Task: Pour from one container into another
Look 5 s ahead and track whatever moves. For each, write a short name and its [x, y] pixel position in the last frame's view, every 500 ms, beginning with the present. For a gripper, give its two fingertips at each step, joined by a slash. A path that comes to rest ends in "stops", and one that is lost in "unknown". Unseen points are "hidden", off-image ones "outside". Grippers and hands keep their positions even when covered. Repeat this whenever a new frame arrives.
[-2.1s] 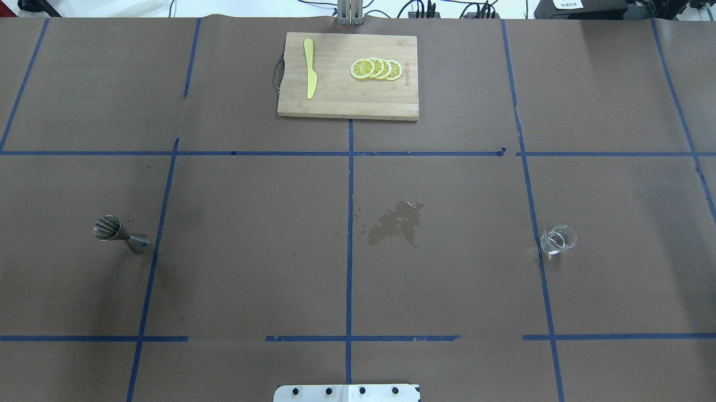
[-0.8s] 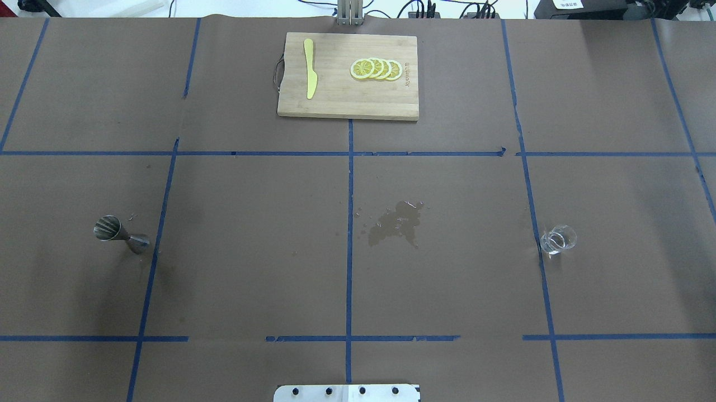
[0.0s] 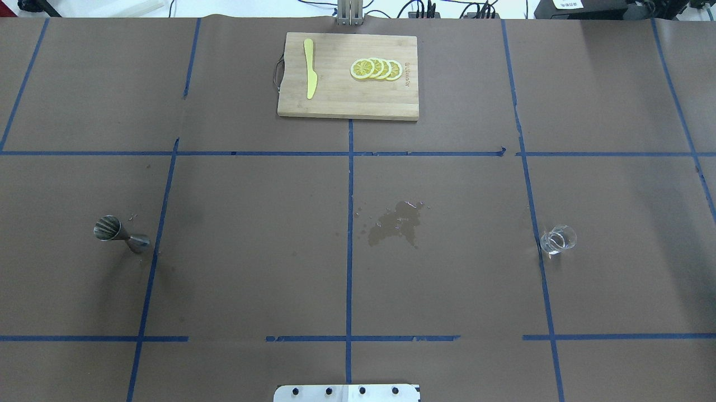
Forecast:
robot's left gripper: outside outside outside outside/[38, 97] [5, 126]/[62, 128] [30, 160]/[86, 162] [66, 189]/[115, 192] [82, 205]/[128, 208] [92, 217]/[137, 221] [97, 222]/[141, 227] [103, 227]/[142, 231]

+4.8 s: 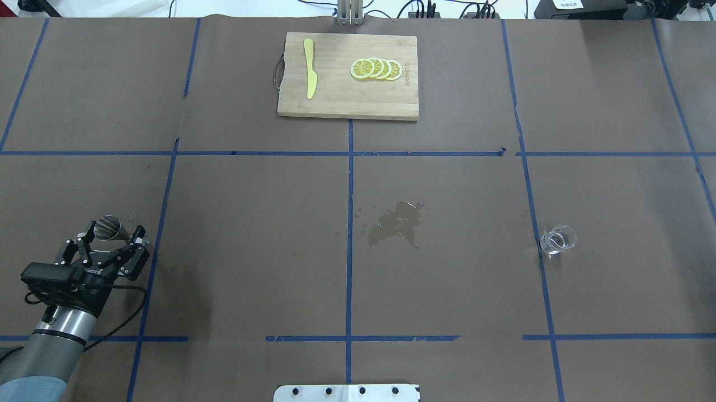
steel jigger: [121, 234] [121, 234] [121, 234] [121, 234] [121, 234] [121, 234] [121, 234] [121, 231] [121, 228] [126, 220] [157, 183]
robot's left gripper: [101, 226]/[142, 230] [107, 227]/[141, 231] [111, 229]/[145, 233] [118, 230]/[147, 233] [113, 229]/[140, 233] [115, 229]/[141, 232] [120, 229]/[140, 231] [124, 227]/[134, 228] [117, 218]/[127, 221] [139, 216]/[148, 222] [159, 187]/[165, 196]

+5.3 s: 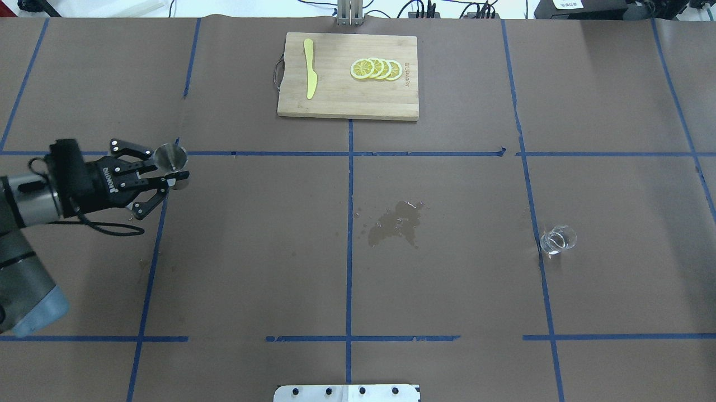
steel jigger: [172, 164] [255, 136] [335, 151] [360, 155] [368, 160] [366, 161] [363, 163] stops
robot's left gripper: [187, 165]/[191, 175] [266, 138]/[268, 148] [343, 155]/[345, 166] [369, 158]/[372, 169] [374, 163]/[377, 174] [371, 164]/[374, 175] [368, 165]/[371, 176] stops
robot's right gripper: outside outside outside outside [704, 135]/outside [619, 151]/[666, 162] [578, 168]/[624, 179] [559, 193]/[607, 201] [552, 203]/[597, 209] [550, 205]/[595, 209] [545, 214]/[590, 216]

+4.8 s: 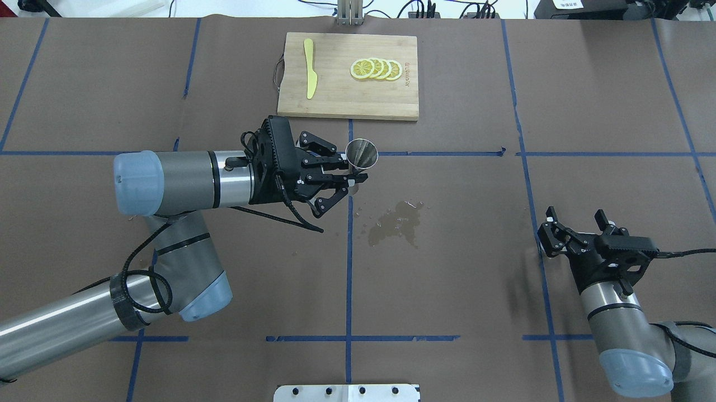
small clear glass cup: [558, 240] [558, 240] [558, 240] [558, 240] [558, 240] [558, 240] [558, 240] [560, 240] [559, 239] [560, 232] [566, 209]
robot's right gripper: [550, 211]/[595, 214] [535, 216]/[579, 218] [537, 219]/[581, 221] [539, 224]/[582, 225] [538, 226]/[579, 227] [537, 228]/[577, 229] [536, 230]/[576, 230] [539, 229]/[572, 230] [543, 227]/[566, 228] [542, 223]/[565, 223] [550, 197]/[576, 196]

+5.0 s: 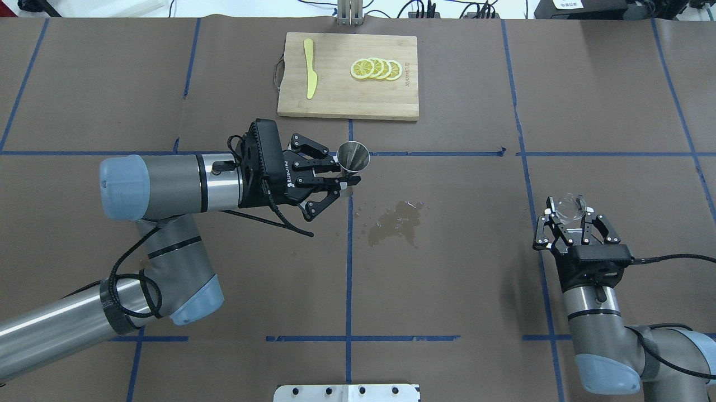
steel jigger: [350, 166] [348, 168] [344, 173] [339, 178] [340, 178] [340, 178] [349, 177] [363, 181] stops
small clear glass cup: [567, 210] [549, 195] [535, 188] [524, 184] [508, 180] [455, 159] [447, 141] [456, 136] [444, 129] [433, 127] [415, 134]
robot's left gripper: [358, 169]/[361, 180] [354, 170]/[357, 181] [350, 173]/[352, 185] [341, 178]/[343, 189] [343, 178]/[344, 189] [342, 178]/[344, 189] [349, 179]/[352, 190] [365, 188]/[367, 198] stops
robot's right gripper: [550, 199]/[576, 198] [533, 179]/[560, 178] [515, 176]/[542, 171] [503, 172]/[532, 165] [475, 169]/[503, 161] [430, 153]/[458, 141] [433, 137]/[461, 124] [446, 131]/[473, 119] [436, 128]/[463, 115] [423, 126]/[449, 110] [409, 132]/[433, 114]

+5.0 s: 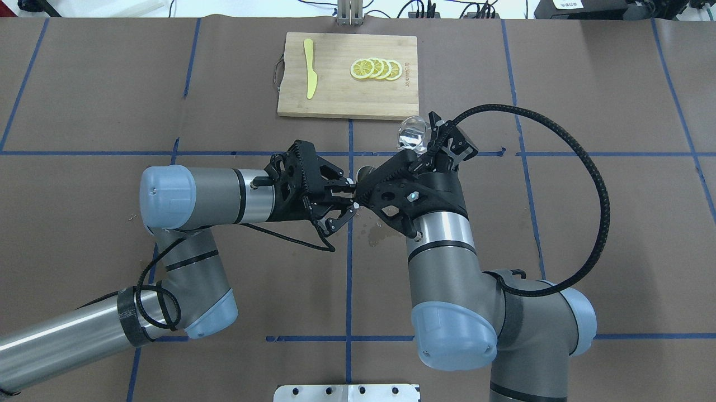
small clear glass cup: [415, 134] [404, 141] [394, 144] [388, 148] [389, 148] [390, 147] [390, 146] [390, 145] [385, 141] [392, 143] [434, 150]
robot's right gripper: [410, 132]/[433, 114] [400, 139]/[422, 120] [387, 142]/[408, 122] [387, 142]/[406, 122] [389, 142]/[406, 123] [393, 140]/[407, 120] [394, 138]/[406, 118] [394, 138]/[406, 117] [385, 136]/[401, 115] [369, 137]/[401, 126] [408, 136]/[441, 131]

